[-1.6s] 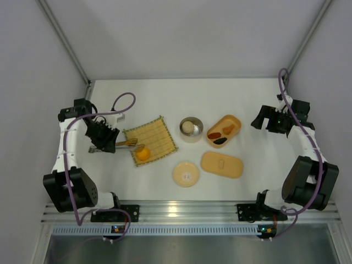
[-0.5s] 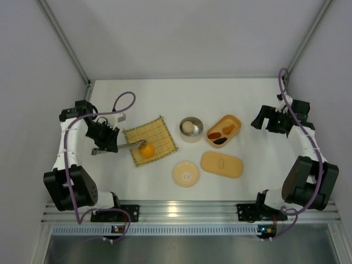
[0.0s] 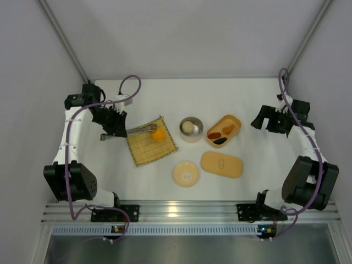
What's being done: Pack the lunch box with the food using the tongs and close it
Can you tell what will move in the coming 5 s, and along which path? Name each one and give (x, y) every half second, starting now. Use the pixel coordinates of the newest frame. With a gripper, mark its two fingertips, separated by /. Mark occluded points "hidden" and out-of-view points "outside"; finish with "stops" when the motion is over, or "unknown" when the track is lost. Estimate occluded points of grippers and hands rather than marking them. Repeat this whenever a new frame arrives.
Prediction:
metal tongs: (130, 132) (153, 125) (172, 119) (173, 121) (176, 124) (177, 126) (179, 128) (154, 116) (120, 100) (113, 106) (112, 116)
round orange food piece: (158, 134) (178, 128) (193, 123) (194, 125) (195, 129) (194, 130) stops
robot's left gripper: (125, 134)/(127, 136) (156, 125)/(159, 127) (168, 121)/(170, 123) (168, 121)/(170, 123) (172, 125)/(174, 128) (172, 127)/(174, 130) (171, 128)/(175, 133) (165, 117)/(169, 120) (118, 101)/(122, 102) (106, 111)/(111, 112) (108, 136)/(112, 136)

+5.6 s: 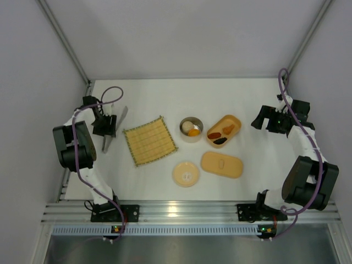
round beige lid: (186, 174) (186, 174) (186, 174) (186, 174) (186, 174) (186, 174) (189, 156) (192, 134) (190, 123) stops
robot's left gripper: (105, 135)/(115, 136) (99, 117)/(114, 118) (146, 128)/(155, 139) (169, 158)/(173, 167) (174, 160)/(178, 165) (179, 166)/(180, 167) (182, 162)/(182, 163) (182, 125)/(183, 126) (180, 119)/(181, 119) stops
robot's right gripper: (252, 124)/(268, 127) (252, 124)/(268, 127) (251, 124)/(267, 127) (250, 125)/(266, 127) (250, 125)/(266, 127) (250, 125)/(266, 127) (250, 124)/(266, 125) (250, 124)/(266, 125) (247, 123)/(262, 123) (246, 123)/(261, 123) (243, 123)/(258, 122)

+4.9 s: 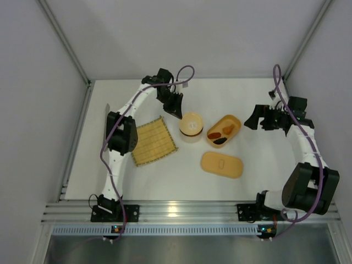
robot's left gripper: (181, 118)/(181, 118) (179, 119)/(182, 119) (175, 114)/(183, 116) (165, 110)/(173, 112) (162, 114)/(171, 116) (162, 112)/(170, 115) (162, 112)/(170, 114) (166, 113)/(172, 115) (183, 122)/(186, 124) (188, 123)/(190, 124) (190, 125)/(192, 125)
robot's right gripper: (245, 123)/(260, 123) (237, 124)/(253, 122) (225, 118)/(238, 114) (202, 113)/(210, 109) (196, 114)/(203, 111) (196, 116)/(200, 114) (196, 119)/(198, 118) stops

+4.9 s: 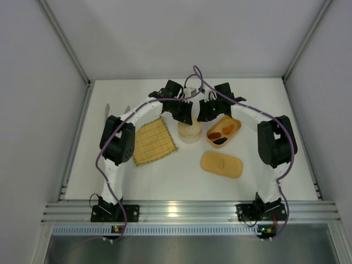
robot's left gripper: (190, 124)/(191, 125) (189, 124)/(192, 125) (175, 117)/(178, 118) (175, 118)/(178, 120) (179, 121)/(181, 122) (181, 120)/(181, 121) stops

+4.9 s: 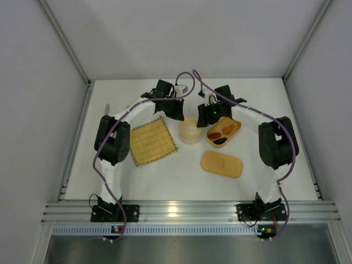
robot's left gripper: (183, 120)/(184, 120) (178, 111)/(187, 114) (172, 115)/(180, 121) (171, 133)/(177, 140) (170, 134)/(177, 140) (168, 133)/(175, 138) (166, 131)/(174, 136) (165, 130)/(173, 135) (166, 130)/(174, 134) (187, 130)/(191, 137) (204, 143)/(206, 150)
robot's right gripper: (197, 126)/(202, 124) (200, 114)/(205, 112) (239, 133)/(243, 130) (246, 156)/(249, 153) (233, 159)/(235, 156) (232, 158)/(234, 155) (230, 158)/(231, 156) (231, 159)/(231, 158) (231, 157)/(231, 157) (230, 156)/(230, 156) (228, 157)/(228, 157)

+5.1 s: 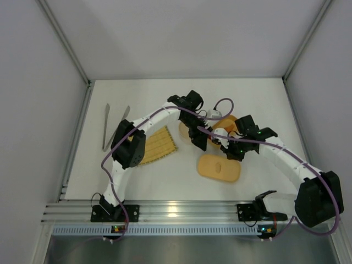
oblong orange lunch box lid: (219, 168) (219, 169) (217, 170) (217, 170) (217, 170) (217, 171) (217, 171) (217, 172) (221, 166) (228, 148) (230, 131)
robot's left gripper: (204, 143)/(206, 150) (206, 144)/(208, 151) (206, 146)/(208, 153) (207, 145)/(210, 152) (215, 154)/(214, 164) (214, 155)/(214, 163) (215, 161)/(215, 162) (215, 163)/(215, 163) (217, 155)/(217, 155) (222, 140)/(222, 140) (218, 119)/(218, 119)
robot's right gripper: (228, 158)/(228, 158) (227, 159)/(227, 159) (227, 158)/(227, 158) (251, 145)/(251, 145) (265, 141)/(277, 139) (269, 141)/(281, 141) stops

